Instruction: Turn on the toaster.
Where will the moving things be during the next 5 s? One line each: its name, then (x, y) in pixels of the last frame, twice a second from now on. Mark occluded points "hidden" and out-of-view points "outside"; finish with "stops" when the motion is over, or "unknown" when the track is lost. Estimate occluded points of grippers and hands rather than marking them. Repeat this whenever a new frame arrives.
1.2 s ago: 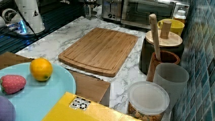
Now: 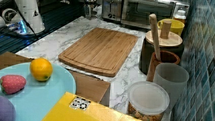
black toaster lever: (110, 2) (110, 2) (110, 2) (110, 2) (110, 2) (110, 2) (110, 3) (110, 5) (110, 8) (110, 10) (110, 11)

